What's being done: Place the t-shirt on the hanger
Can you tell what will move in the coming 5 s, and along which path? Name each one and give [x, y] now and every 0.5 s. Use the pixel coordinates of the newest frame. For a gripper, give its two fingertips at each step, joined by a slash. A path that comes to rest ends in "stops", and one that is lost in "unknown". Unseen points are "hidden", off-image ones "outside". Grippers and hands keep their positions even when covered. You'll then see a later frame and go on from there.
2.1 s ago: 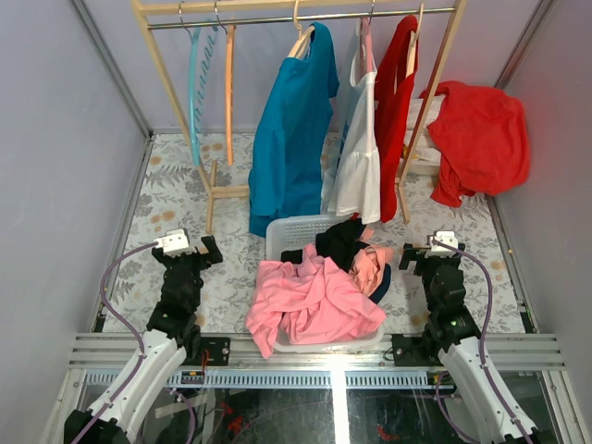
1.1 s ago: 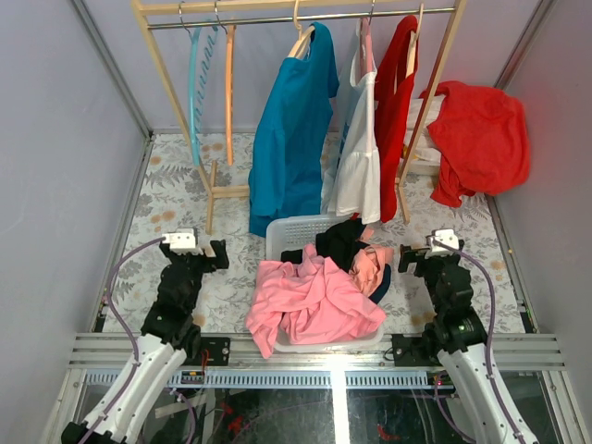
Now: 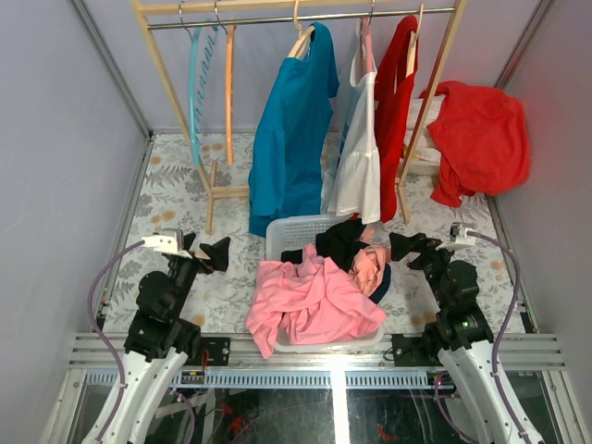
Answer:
robot's left gripper: [200, 233]/[231, 237] [197, 235]/[228, 238] [199, 232]/[230, 235] [192, 211]/[221, 207] [189, 215]/[214, 206] [205, 209]/[231, 201] [225, 238]/[250, 234] [233, 257]/[258, 252] [260, 283]/[288, 289] [285, 293]/[317, 306] [287, 289]/[310, 297]
robot's right gripper: [391, 233]/[417, 236] [379, 234]/[404, 232] [386, 225]/[413, 227] [397, 204]/[426, 209] [402, 215]/[429, 222] [387, 203]/[413, 209] [373, 232]/[396, 235] [358, 251]/[375, 252] [325, 280]/[339, 273] [327, 281]/[343, 274] [325, 288]/[341, 279]

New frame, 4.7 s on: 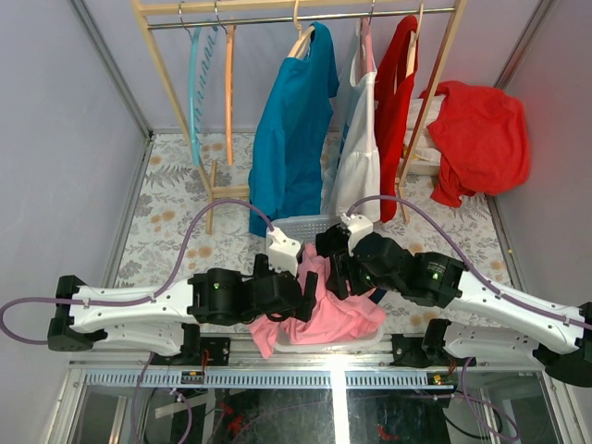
pink t-shirt: [312, 302] [313, 302] [314, 302] [320, 291] [324, 284] [328, 282] [331, 279] stops
robot's left gripper: [284, 289]/[316, 301] [293, 290]/[309, 296] [301, 288]/[303, 289] [283, 249]/[285, 249] [248, 218]/[261, 220] [280, 262]/[305, 273] [275, 285]/[299, 295] [285, 296]/[295, 299] [285, 273]/[286, 273] [264, 225]/[271, 226] [267, 285]/[293, 296]
robot's right gripper: [325, 285]/[344, 276] [329, 286]/[341, 279] [340, 272]/[341, 271] [349, 253]/[350, 253] [358, 205]/[358, 204] [362, 216]/[362, 216] [367, 231]/[368, 231] [370, 233]/[370, 233] [372, 237]/[372, 236] [379, 234]/[380, 234] [388, 234]/[389, 234]

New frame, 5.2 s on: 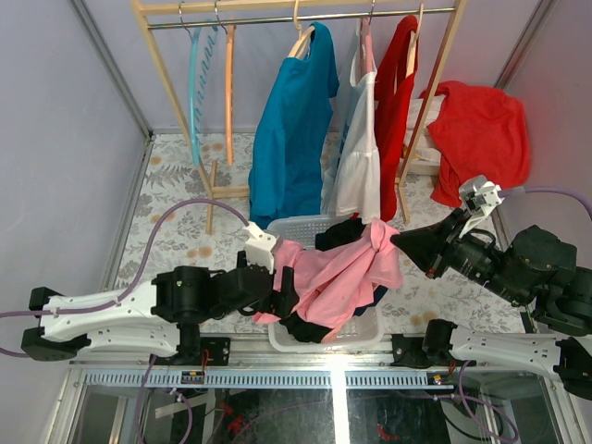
pink t-shirt: [333, 279] [334, 279] [339, 272] [336, 246] [365, 210] [332, 277] [336, 282] [336, 283] [338, 282] [348, 278] [351, 275]
robot's left gripper: [273, 287]/[300, 299] [277, 285]/[301, 294] [294, 270]/[294, 270] [288, 156]/[288, 156] [283, 144]/[283, 144] [291, 249]/[291, 249] [311, 282]/[311, 282] [332, 278]/[332, 278] [346, 271]/[346, 271] [306, 251]/[325, 261] [287, 289]/[305, 292]
robot's right gripper: [388, 234]/[389, 234] [387, 235]/[388, 234] [394, 234]/[394, 234] [404, 208]/[405, 208] [455, 187]/[456, 186] [376, 286]/[390, 273] [329, 274]/[345, 259] [317, 298]/[330, 278] [322, 288]/[325, 283] [362, 261]/[362, 261] [381, 258]/[381, 258]

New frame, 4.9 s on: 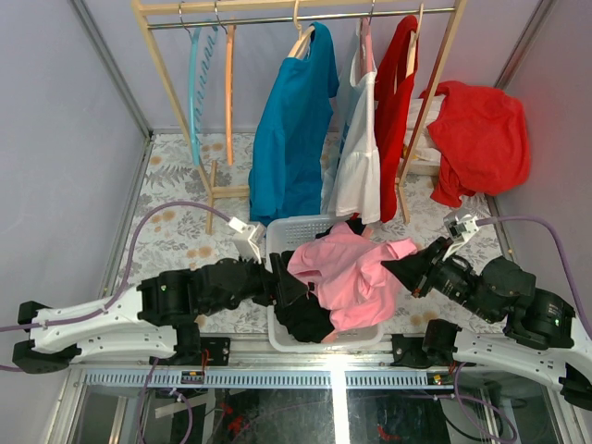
robot's left gripper: [290, 284]/[308, 288] [283, 295]/[300, 294] [289, 281]/[304, 278] [291, 284]/[302, 281] [293, 277]/[303, 274] [293, 278]/[302, 276] [294, 280]/[297, 279] [293, 257]/[293, 257] [278, 226]/[278, 226] [260, 192]/[260, 192] [274, 253]/[274, 253]
robot's right gripper: [380, 258]/[380, 258] [384, 256]/[384, 256] [387, 254]/[387, 254] [390, 254]/[390, 254] [394, 255]/[394, 255] [396, 256]/[396, 256] [397, 256]/[397, 256] [395, 257]/[395, 257] [392, 260]/[392, 260] [369, 281]/[375, 274] [380, 274]/[380, 274]

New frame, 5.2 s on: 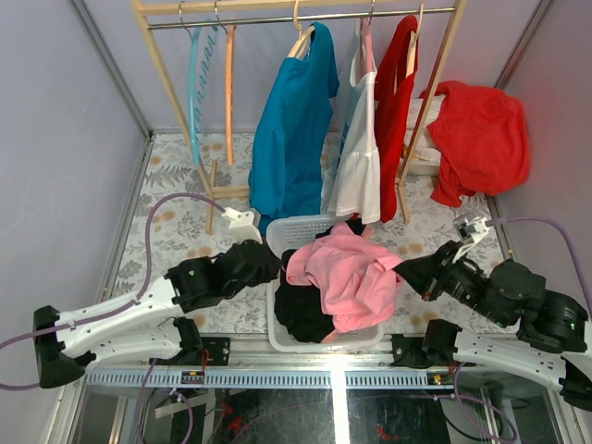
pink t-shirt: [347, 276] [353, 275] [357, 274] [357, 274] [355, 274] [356, 274] [358, 274] [355, 274] [355, 273] [362, 267] [366, 263]
robot's left gripper: [283, 262]/[283, 262] [302, 276]/[308, 276] [306, 278]/[315, 278] [310, 275]/[312, 275] [305, 259]/[305, 259] [293, 271]/[310, 272] [306, 275]/[313, 276] [306, 264]/[306, 264] [300, 265]/[306, 265] [291, 267]/[309, 269] [292, 273]/[316, 276]
robot's right gripper: [390, 263]/[390, 263] [398, 254]/[398, 254] [404, 253]/[404, 253] [407, 254]/[407, 254] [407, 253]/[407, 253] [403, 253]/[403, 253] [402, 252]/[402, 252] [403, 252]/[403, 252] [404, 249]/[404, 249] [402, 216]/[402, 216] [410, 205]/[410, 205]

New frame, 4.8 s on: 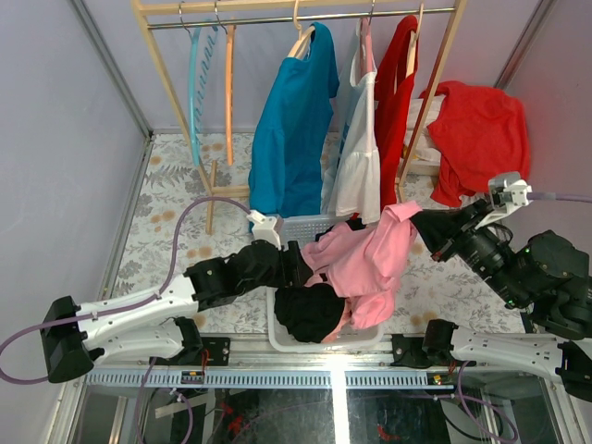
pink t-shirt: [365, 264] [367, 263] [364, 262] [360, 261] [355, 260] [342, 256] [340, 266] [345, 277] [344, 280] [344, 279] [345, 274]
robot's left gripper: [290, 270]/[312, 272] [303, 275]/[326, 280] [322, 266]/[329, 267] [313, 251]/[313, 251] [297, 206]/[297, 206] [288, 137]/[288, 137] [317, 205]/[317, 205] [321, 236]/[321, 236] [318, 238]/[318, 238] [288, 224]/[304, 231] [282, 254]/[295, 262]
robot's right gripper: [405, 208]/[405, 208] [408, 205]/[408, 205] [412, 205]/[412, 205] [420, 208]/[420, 208] [407, 223]/[410, 221] [388, 224]/[402, 213] [343, 229]/[354, 215] [323, 247]/[332, 237] [309, 249]/[309, 248] [320, 250]/[320, 250] [329, 227]/[329, 227]

